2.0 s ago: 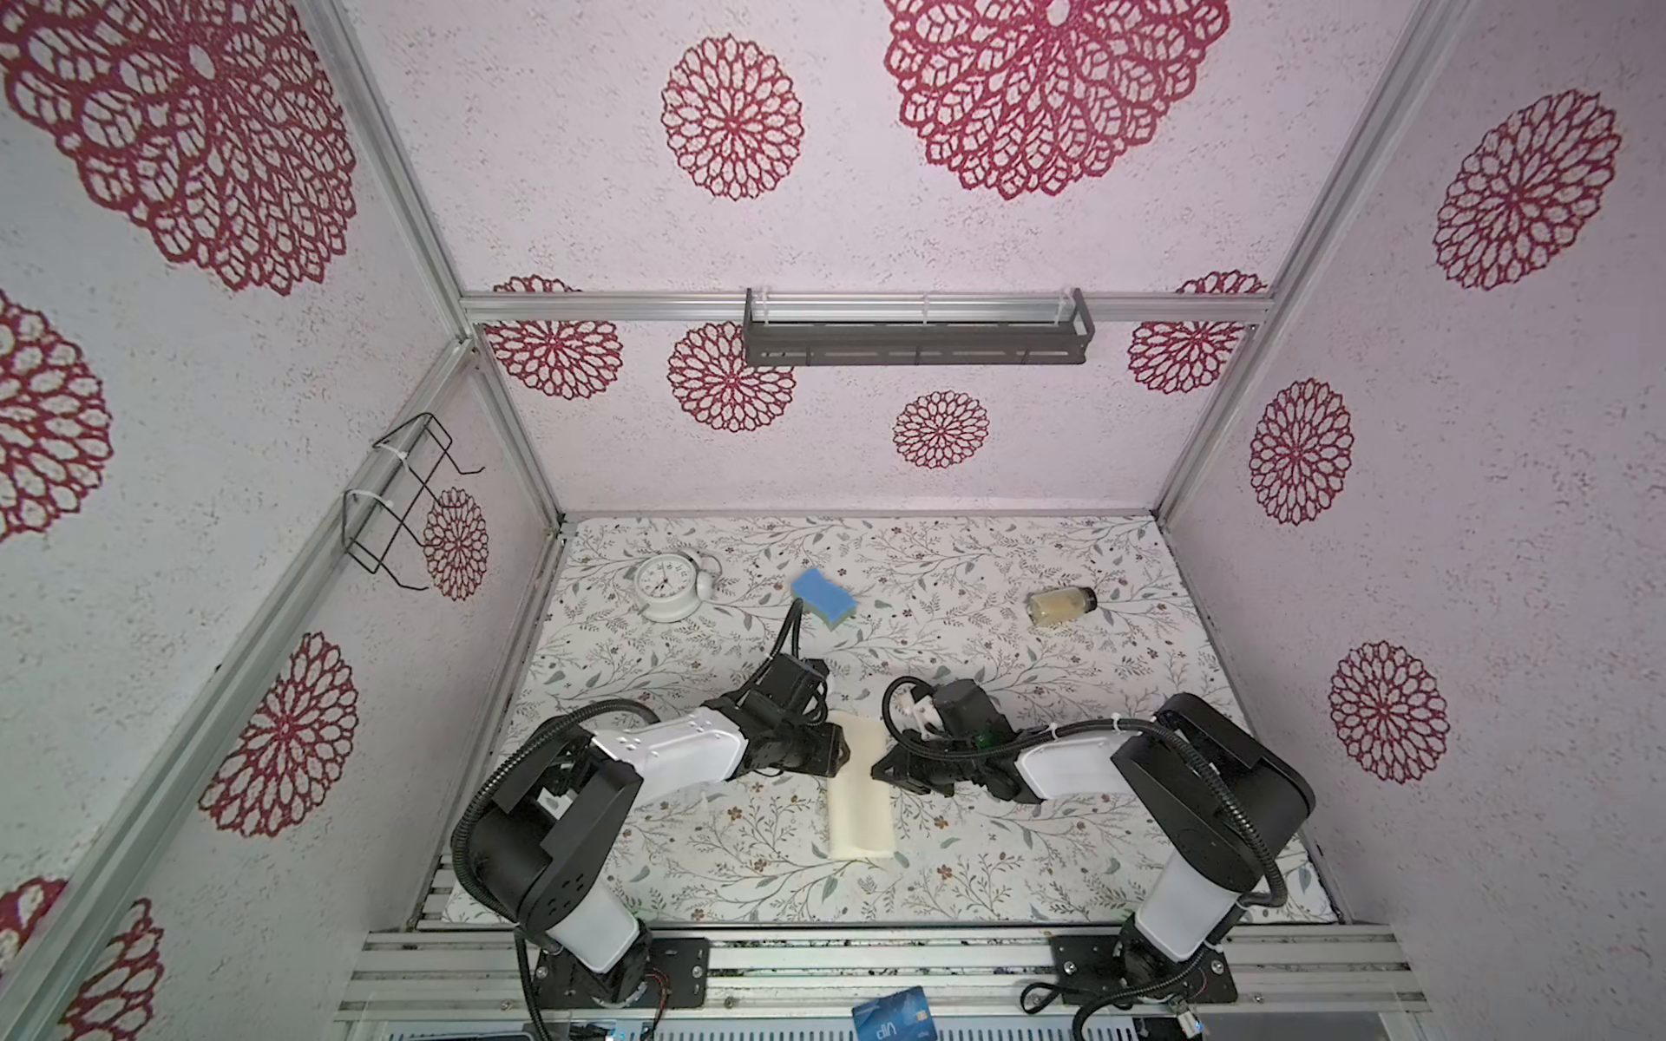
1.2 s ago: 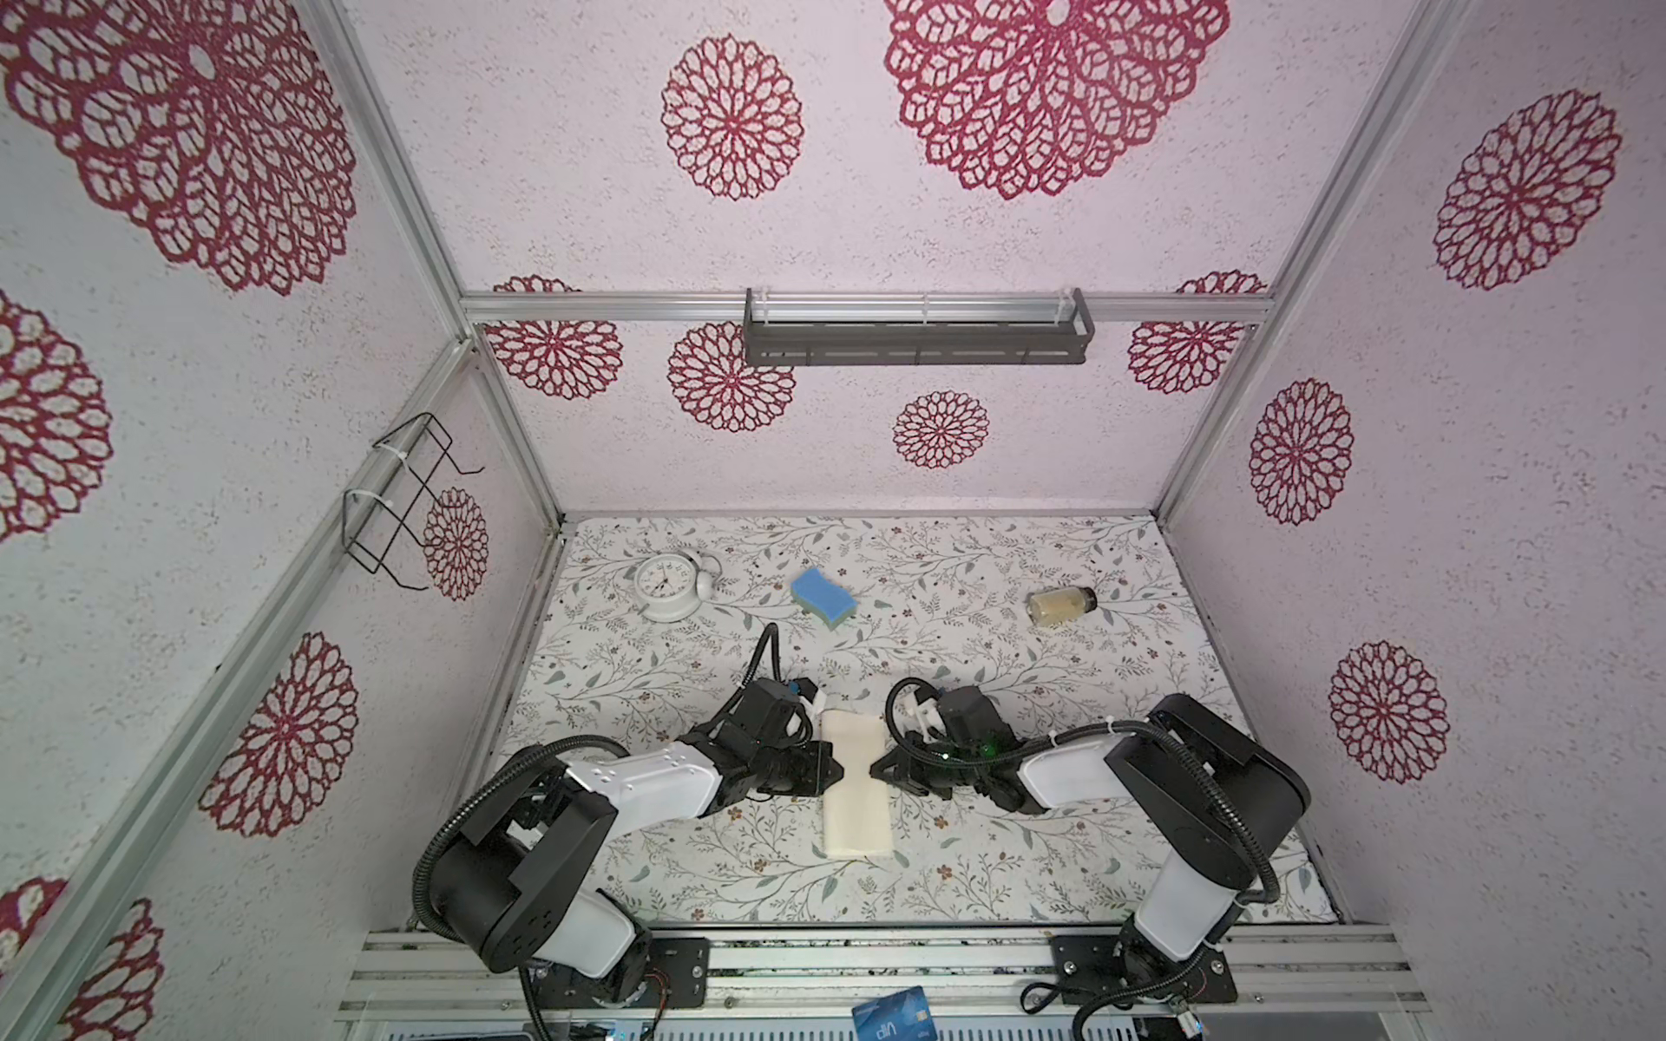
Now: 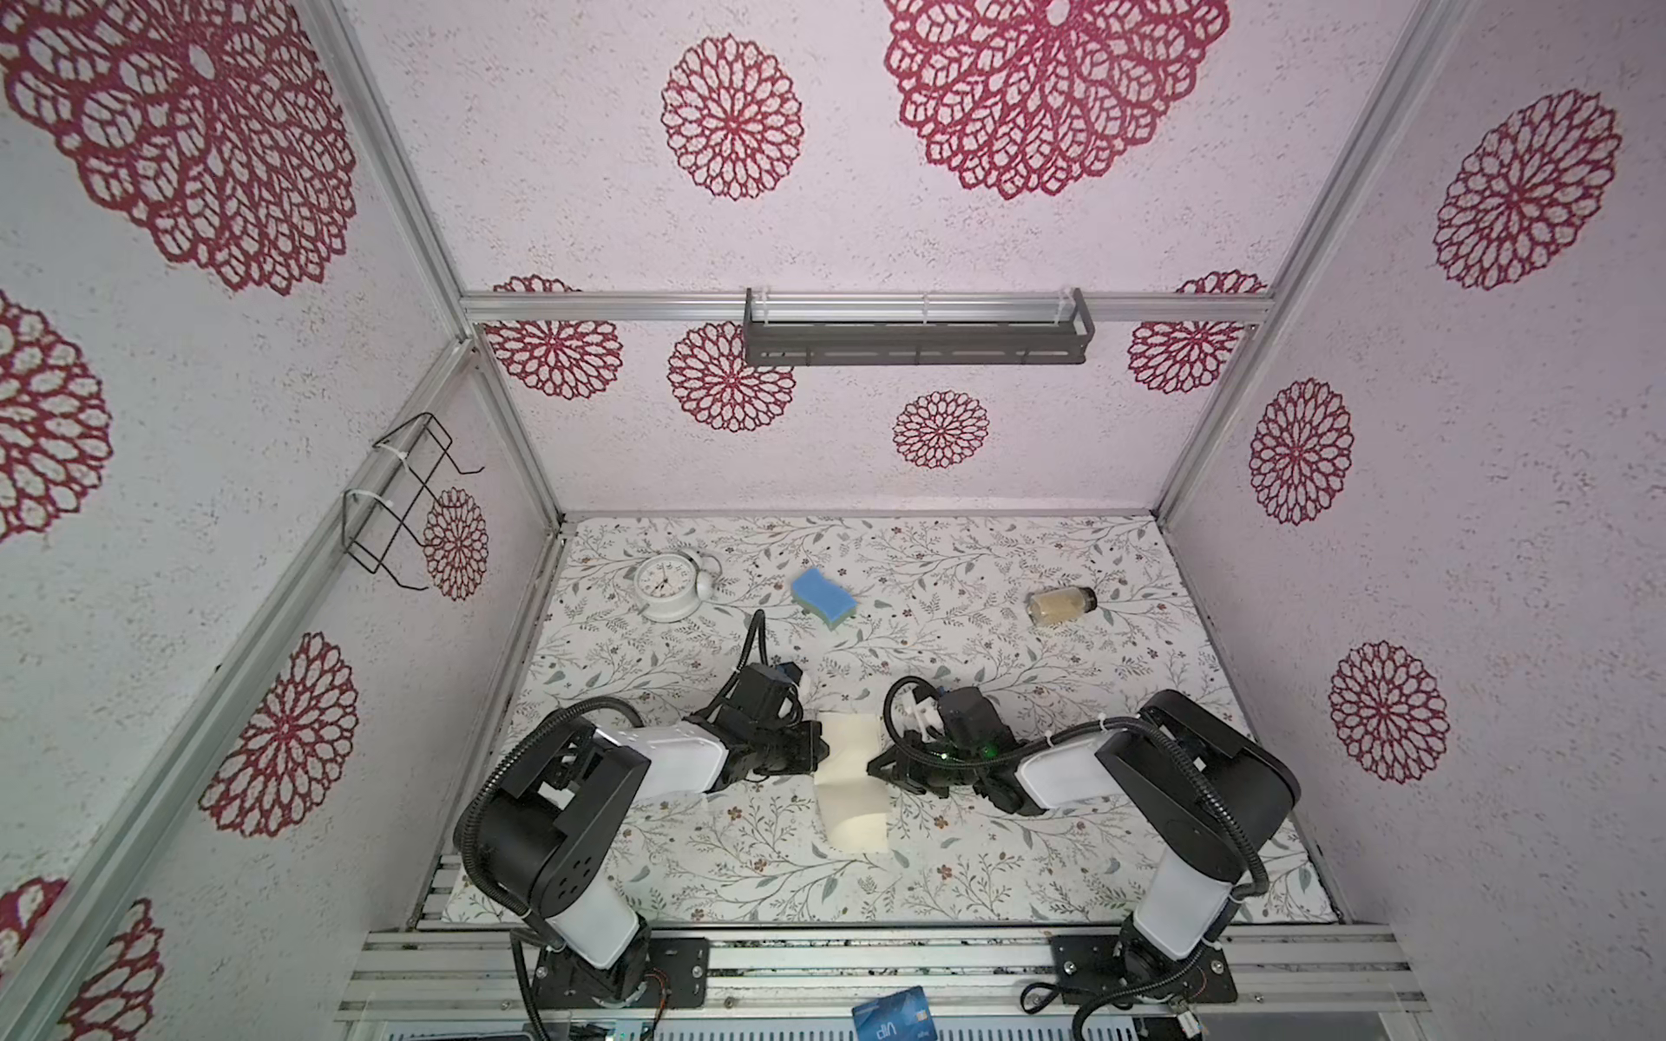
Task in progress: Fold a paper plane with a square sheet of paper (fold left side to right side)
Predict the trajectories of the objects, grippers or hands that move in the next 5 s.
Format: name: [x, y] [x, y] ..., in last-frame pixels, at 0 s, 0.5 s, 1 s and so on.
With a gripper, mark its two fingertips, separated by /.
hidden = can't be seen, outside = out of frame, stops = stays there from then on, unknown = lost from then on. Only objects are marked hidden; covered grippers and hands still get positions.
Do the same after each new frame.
left gripper: [830, 755]/[830, 747] [822, 727]/[822, 719] [820, 726]/[820, 718] [818, 727]/[818, 719] [835, 765]/[835, 757] [824, 799]/[824, 789] [822, 788]/[820, 779] [828, 809]/[825, 802] [816, 816]/[814, 807] [813, 775]/[810, 765] [816, 743]/[815, 735]

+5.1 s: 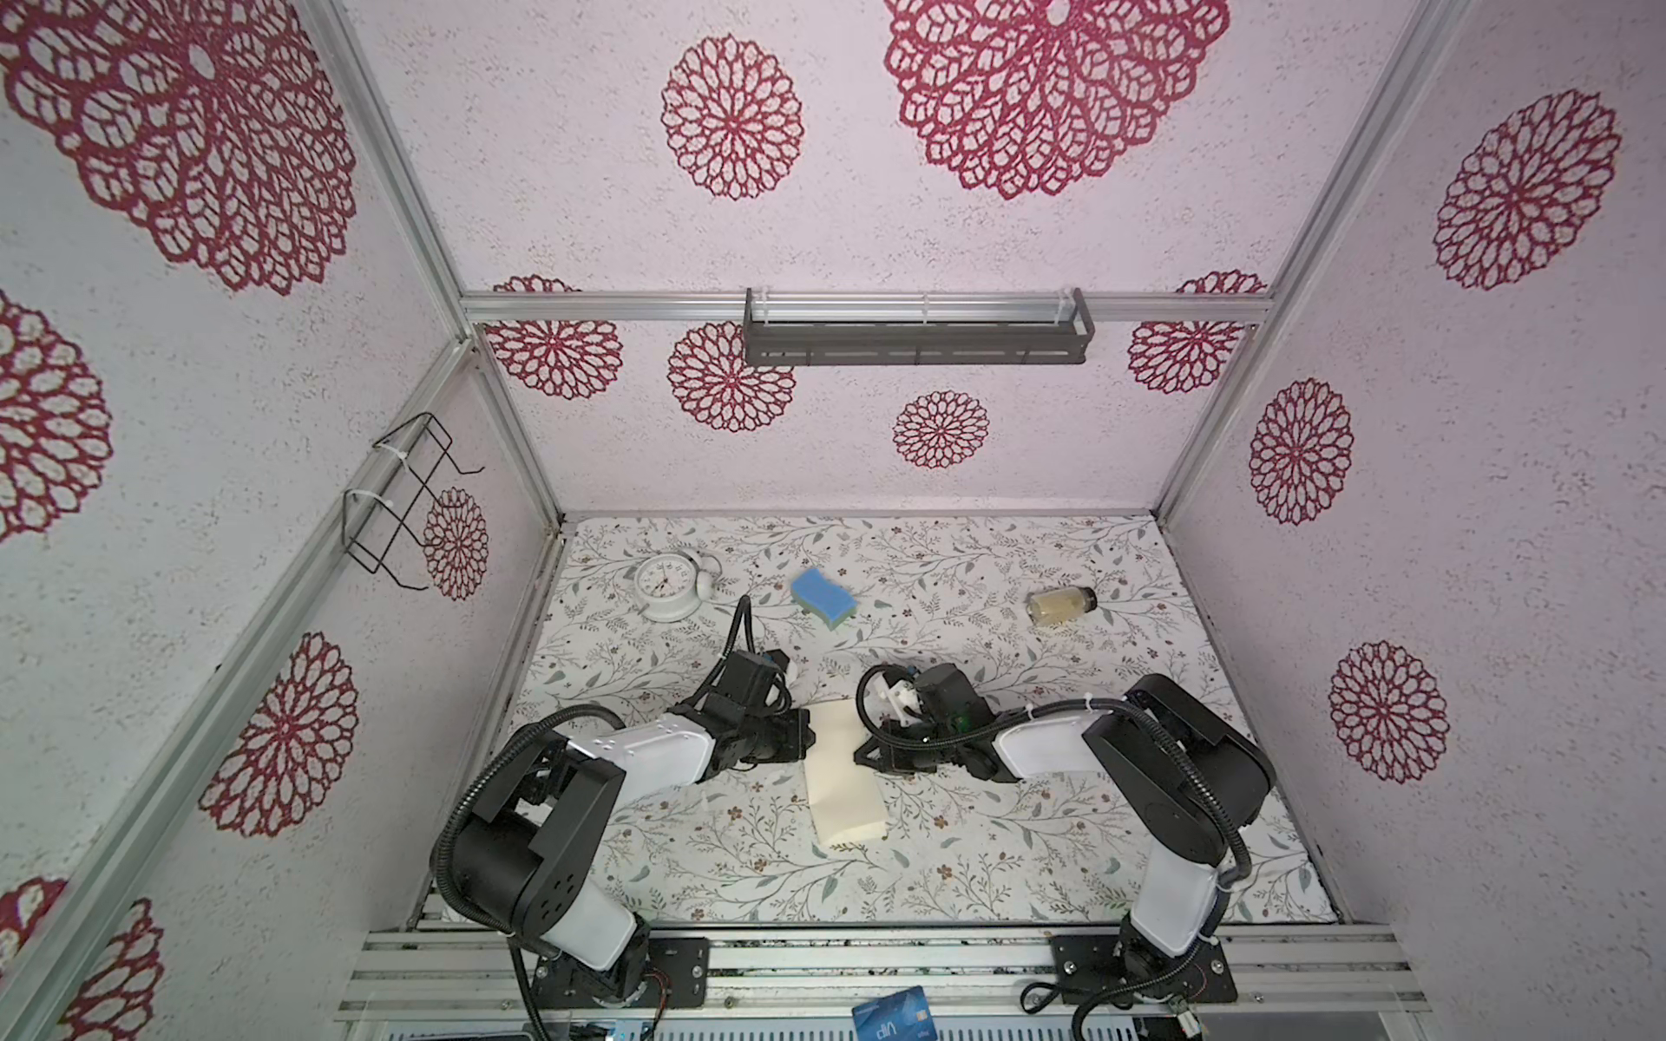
right gripper: [854, 760]/[854, 752] [864, 760]/[864, 752] [854, 744]/[854, 737] [817, 770]/[817, 763] [814, 787]/[814, 779] [810, 803]/[810, 796] [812, 834]/[812, 826] [837, 861]/[837, 854] [829, 806]/[829, 798] stops

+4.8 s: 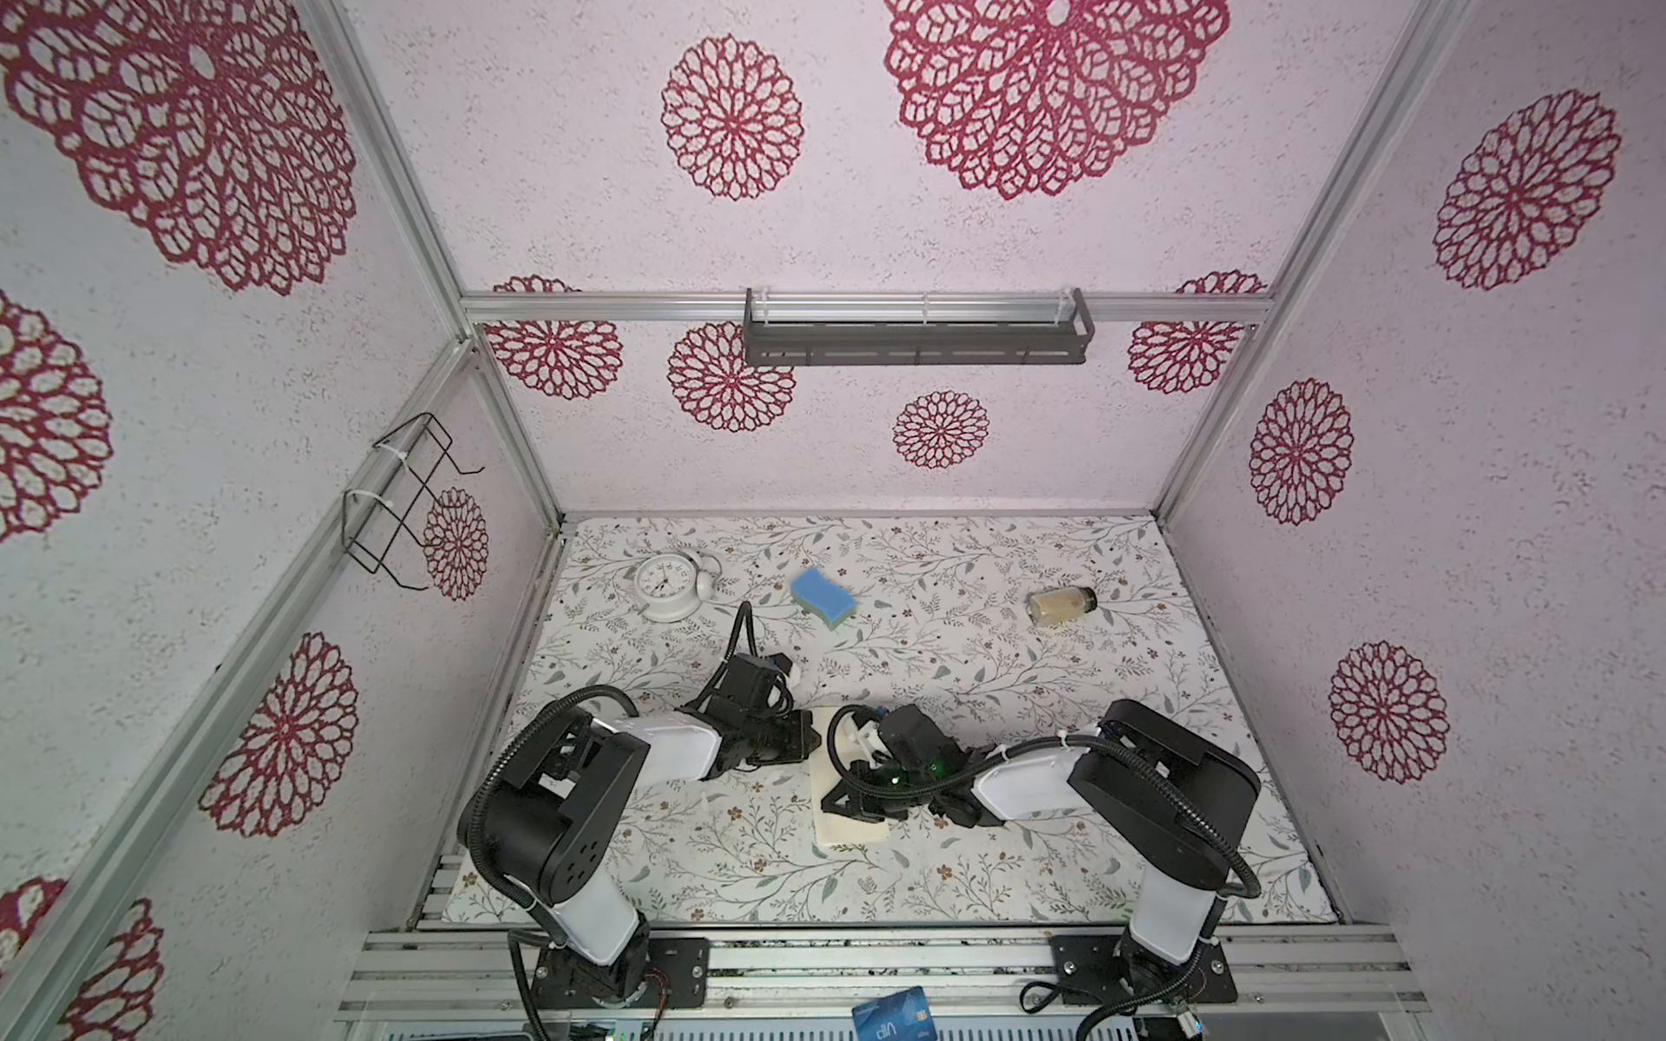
left gripper: [820, 744]/[820, 737] [802, 717]/[800, 707] [802, 715]/[800, 705] [819, 747]/[819, 739] [824, 761]/[824, 754] [824, 755]/[824, 747] [823, 742]/[823, 734] [808, 699]/[806, 689] [817, 701]/[815, 690] [840, 732]/[838, 722] [849, 758]/[849, 750]
right gripper: [820, 807]/[820, 799] [822, 808]/[822, 801] [824, 809]/[824, 802] [826, 810]/[826, 803] [827, 810]/[827, 802] [824, 807]/[824, 799] [820, 807]/[820, 799] [837, 799]/[837, 792] [857, 794]/[858, 786] [875, 793]/[877, 785] [871, 802]/[871, 794]

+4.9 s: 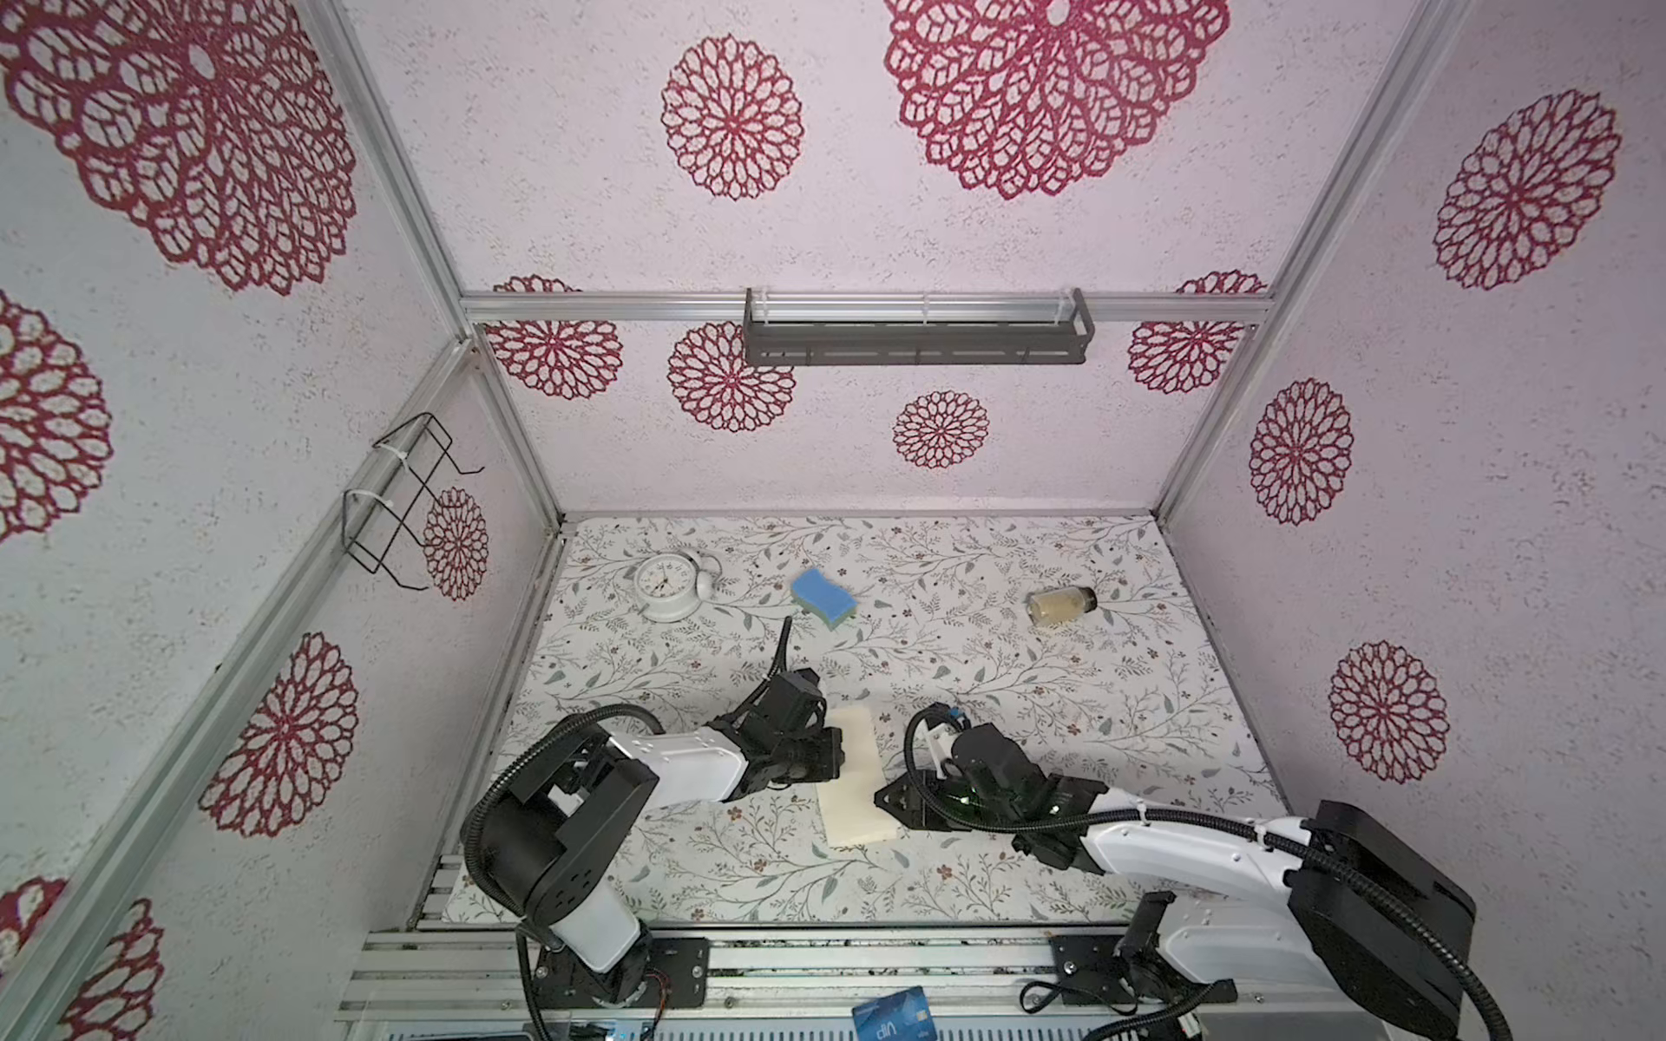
right gripper: [875, 802]/[875, 794] [856, 804]/[856, 796] [825, 809]/[825, 802] [817, 815]/[817, 807] [820, 834]/[820, 826] [823, 853]/[823, 845] [825, 872]/[825, 864] [810, 830]/[812, 822] stops

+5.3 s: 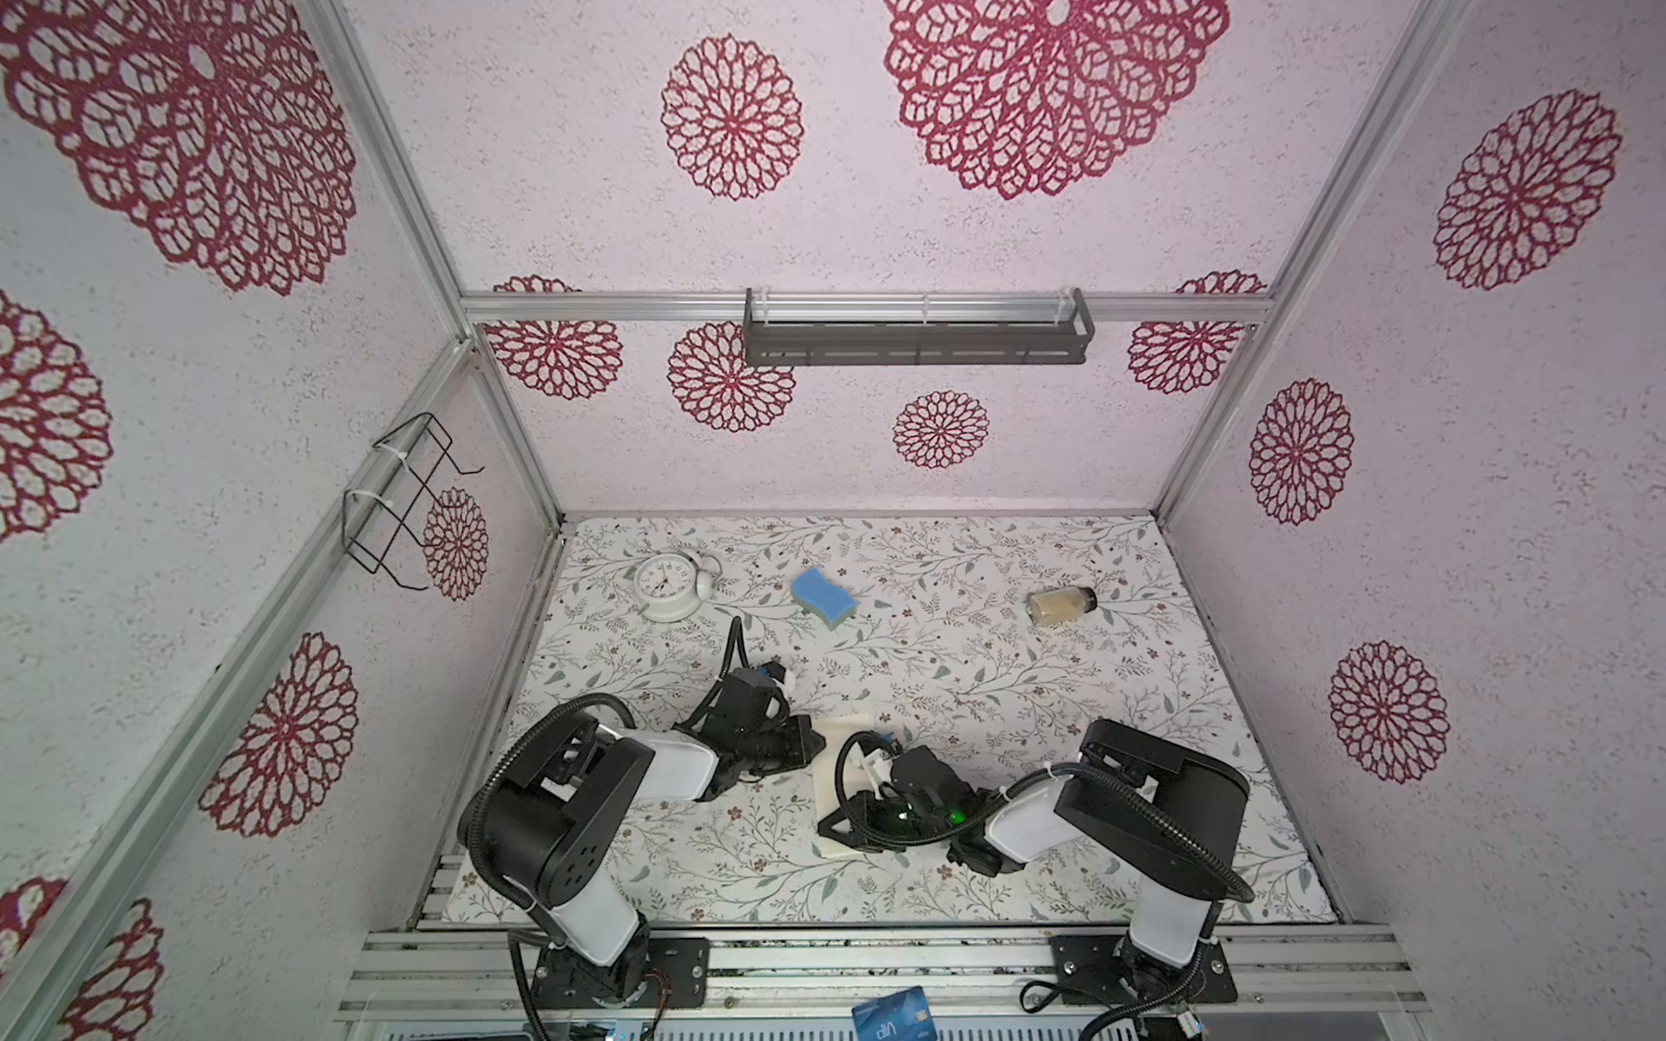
left gripper: [825, 747]/[825, 739] [815, 713]/[813, 703] [810, 711]/[808, 703] [827, 748]/[827, 740] [834, 749]/[834, 741] [837, 748]/[837, 740] [839, 751]/[839, 742] [834, 753]/[834, 743] [830, 775]/[830, 767] stops
right gripper: [817, 833]/[817, 825] [828, 816]/[828, 808] [854, 802]/[854, 791] [888, 806]/[888, 796] [884, 817]/[884, 809] [885, 817]/[886, 809] [876, 816]/[878, 809] [872, 815]/[872, 807] [870, 815]/[872, 807] [862, 811]/[863, 803] [849, 803]/[849, 795]

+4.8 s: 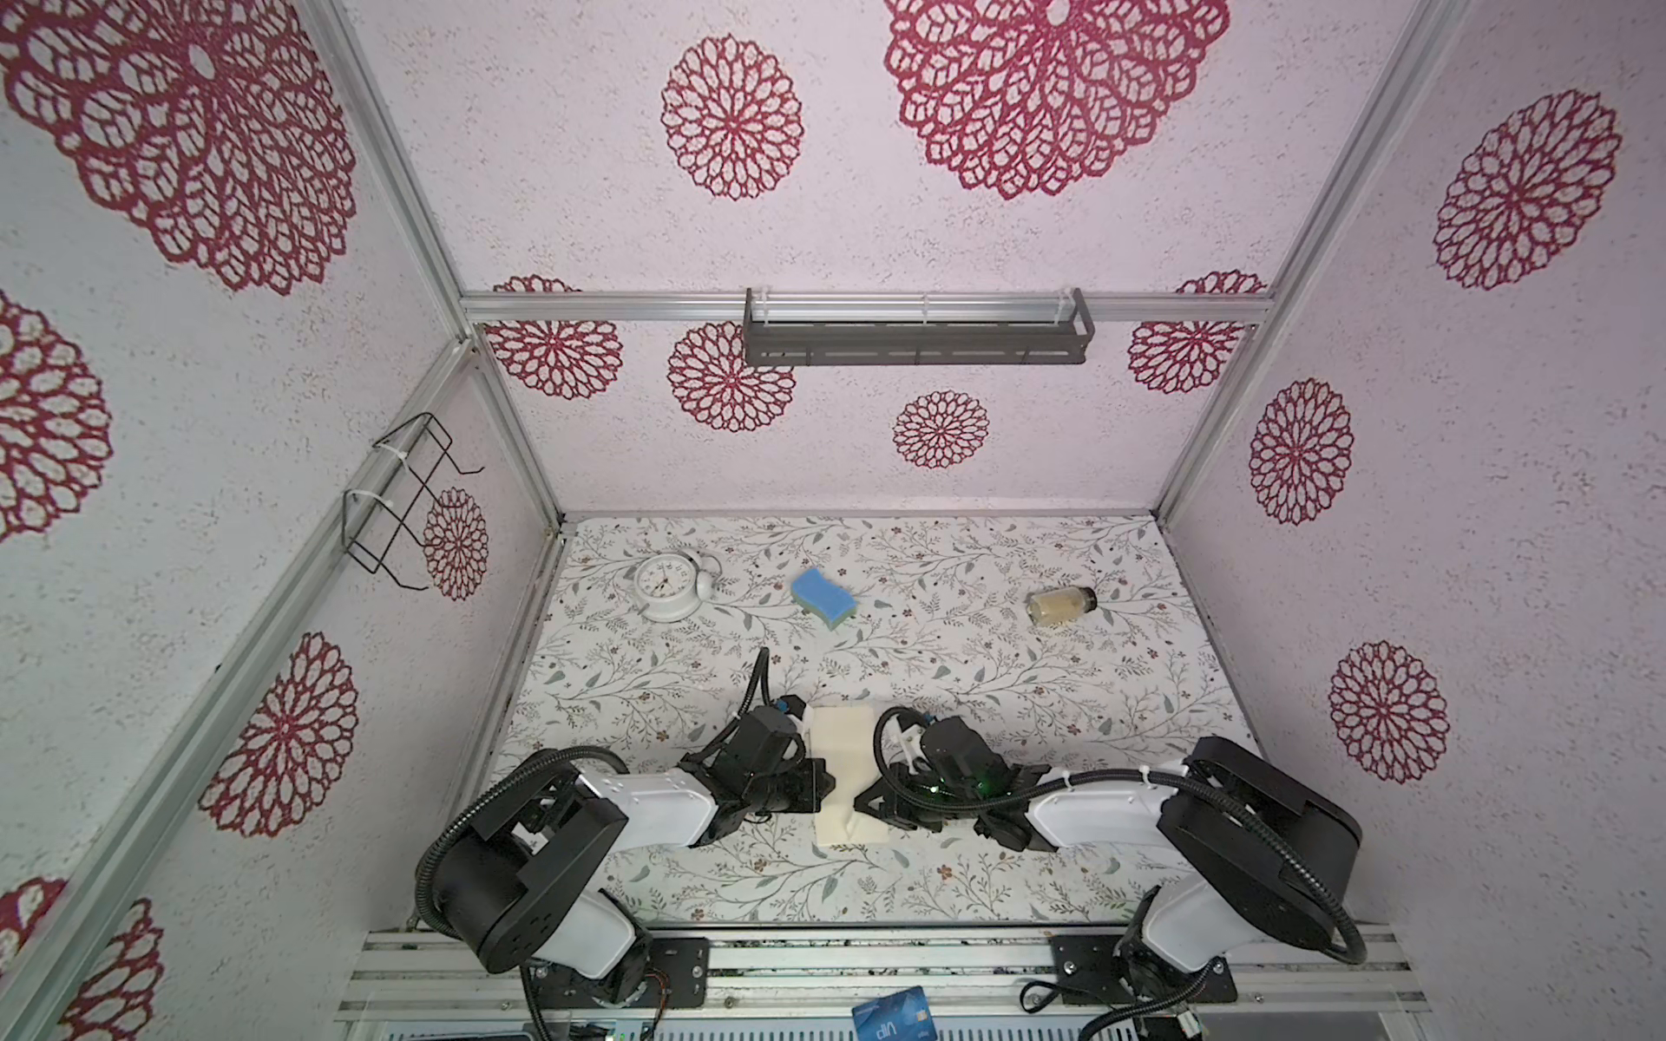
left gripper: [836, 786]/[836, 778] [836, 786]/[836, 778] [833, 789]/[833, 781] [826, 772]/[826, 764] [828, 757]/[828, 750] [829, 756]/[829, 748] [830, 755]/[830, 747] [830, 755]/[830, 747] [825, 748]/[825, 740] [812, 730]/[812, 722] [807, 769]/[807, 760]
right gripper: [854, 807]/[854, 799] [843, 799]/[843, 791] [846, 794]/[849, 783] [848, 794]/[849, 783] [849, 794]/[849, 783] [836, 792]/[837, 782] [826, 790]/[828, 780] [823, 788]/[824, 778] stops

